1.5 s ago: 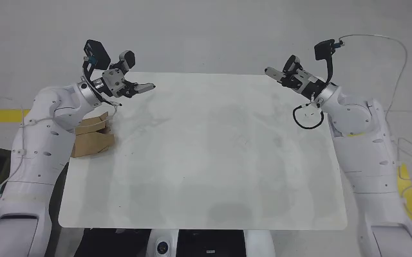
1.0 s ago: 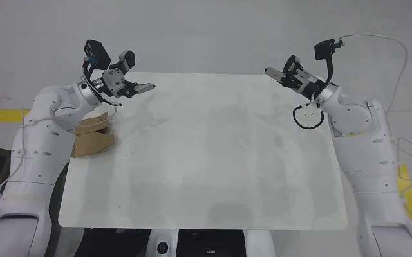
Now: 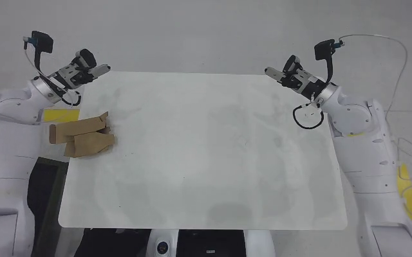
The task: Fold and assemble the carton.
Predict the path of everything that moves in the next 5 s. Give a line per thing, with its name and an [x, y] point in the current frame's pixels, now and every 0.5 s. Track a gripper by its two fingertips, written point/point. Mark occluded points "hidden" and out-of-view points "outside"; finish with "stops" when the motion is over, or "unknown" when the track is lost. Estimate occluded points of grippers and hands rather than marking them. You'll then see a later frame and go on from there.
brown cardboard carton: [84, 135] [84, 135] [84, 135] [85, 135] [86, 135] [89, 125] [104, 102] [137, 84] [164, 82] [184, 104] [202, 127]
robot's left gripper: [92, 55]/[109, 68] [61, 75]/[72, 70] [42, 107]/[58, 93] [41, 128]/[63, 115] [49, 131]/[65, 121] [58, 112]/[58, 111] [60, 72]/[60, 72] [100, 50]/[100, 50] [140, 44]/[140, 44] [165, 65]/[165, 65] [186, 93]/[186, 93]
robot's right gripper: [266, 71]/[284, 60] [266, 71]/[284, 60] [266, 71]/[284, 60] [266, 71]/[284, 60] [266, 71]/[284, 60] [266, 71]/[284, 60] [266, 71]/[284, 60] [266, 71]/[284, 60] [266, 71]/[284, 60] [259, 79]/[276, 65] [236, 108]/[239, 82]

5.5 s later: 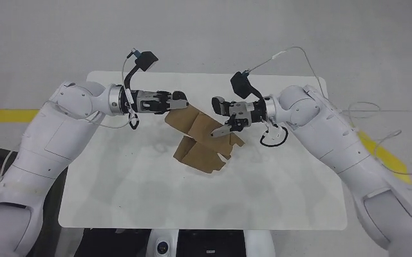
brown cardboard carton: [203, 139] [203, 142] [206, 128] [209, 113] [206, 91] [204, 82] [203, 81] [203, 91] [202, 109] [203, 117] [205, 125]
robot's left gripper: [189, 104]/[189, 104] [188, 105]/[188, 105] [185, 96]/[183, 100] [164, 75]/[154, 91] [176, 90]/[169, 106] [184, 101]/[176, 108] [190, 106]/[189, 106] [184, 100]/[184, 100] [183, 126]/[183, 126] [187, 148]/[187, 148] [187, 148]/[187, 148]
robot's right gripper: [214, 136]/[210, 106] [202, 140]/[199, 125] [198, 138]/[198, 137] [210, 109]/[210, 108] [208, 82]/[208, 82] [210, 72]/[210, 72] [209, 71]/[209, 71] [222, 73]/[222, 72] [238, 103]/[239, 95] [232, 118]/[231, 111] [222, 122]/[221, 120]

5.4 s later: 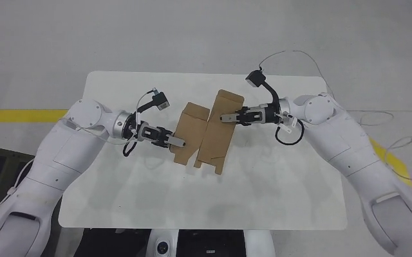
brown cardboard carton: [206, 132] [205, 111] [200, 91] [201, 92] [198, 91] [196, 91] [196, 91] [197, 91] [196, 87] [189, 101] [194, 120]
robot's left gripper: [185, 144]/[185, 144] [174, 116]/[169, 112] [174, 108]/[169, 101] [171, 105]/[162, 97] [170, 101]/[162, 89] [172, 97]/[169, 89] [171, 98]/[169, 90] [173, 99]/[172, 94] [172, 95]/[172, 94] [173, 101]/[173, 101] [180, 121]/[180, 121]
robot's right gripper: [220, 118]/[220, 118] [221, 98]/[221, 98] [214, 83]/[214, 83] [216, 83]/[216, 83] [212, 83]/[212, 83] [210, 84]/[210, 84] [211, 84]/[211, 84] [211, 83]/[211, 83] [214, 84]/[216, 83] [231, 98]/[235, 88] [211, 117]/[211, 110]

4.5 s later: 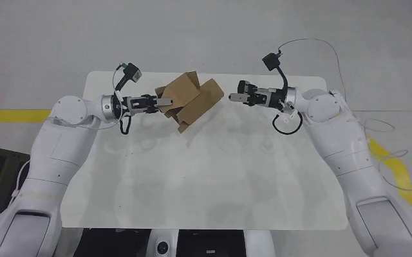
brown cardboard carton: [189, 101] [194, 120] [196, 124] [197, 126] [199, 125] [202, 125] [204, 122] [205, 119] [203, 115] stops
robot's left gripper: [173, 101]/[173, 101] [180, 121]/[180, 121] [181, 127]/[181, 127] [181, 127]/[181, 127] [181, 128]/[181, 128] [181, 128]/[181, 128] [178, 124]/[178, 129] [174, 120]/[162, 125] [172, 112]/[155, 114] [165, 103]/[152, 105] [165, 103]/[156, 102]
robot's right gripper: [231, 98]/[235, 88] [211, 117]/[211, 110] [207, 119]/[208, 113] [204, 118]/[205, 113] [198, 120]/[198, 117] [196, 123]/[196, 121] [196, 121]/[196, 120] [200, 118]/[200, 117] [193, 112]/[193, 112] [194, 111]/[194, 111] [208, 108]/[208, 108]

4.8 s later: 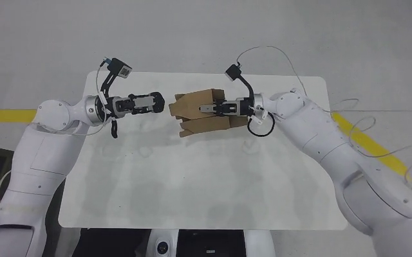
brown cardboard carton: [205, 113] [207, 117] [209, 121] [211, 125] [208, 127] [204, 129] [206, 128] [205, 134] [200, 143] [201, 137] [204, 122]
robot's left gripper: [164, 101]/[153, 101] [175, 115]/[168, 112] [182, 121]/[170, 112] [182, 121]/[162, 110] [188, 127]/[172, 118] [190, 127]/[180, 126] [184, 121]/[169, 118] [180, 119]/[169, 113] [181, 119]/[168, 114] [180, 115]/[168, 114] [183, 121]/[172, 122]
robot's right gripper: [199, 109]/[199, 109] [212, 116]/[212, 116] [209, 121]/[209, 120] [205, 121]/[205, 121] [195, 123]/[195, 123] [192, 126]/[192, 126] [198, 122]/[198, 122] [197, 132]/[197, 132] [192, 142]/[192, 142] [197, 131]/[197, 131] [197, 118]/[197, 118]

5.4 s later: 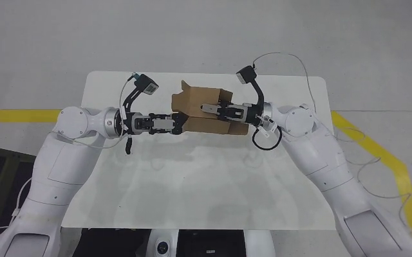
brown cardboard carton: [207, 110] [203, 104] [196, 104] [195, 105] [208, 111] [214, 118] [214, 119] [209, 124] [202, 129] [197, 131] [196, 131]
robot's left gripper: [184, 124]/[173, 125] [187, 129]/[174, 132] [186, 129]/[175, 132] [185, 127]/[173, 129] [176, 117]/[165, 116] [172, 118]/[174, 119] [173, 122]/[179, 125] [177, 126]/[182, 131] [177, 126]/[181, 131] [177, 125]/[181, 129] [176, 124]/[180, 127]
robot's right gripper: [201, 107]/[201, 107] [196, 102]/[196, 102] [191, 108]/[191, 108] [188, 111]/[188, 111] [202, 111]/[202, 111] [212, 119]/[211, 119] [211, 120]/[211, 120] [204, 126]/[203, 126] [195, 135]/[195, 135] [193, 137]/[193, 137] [198, 126]/[198, 126]

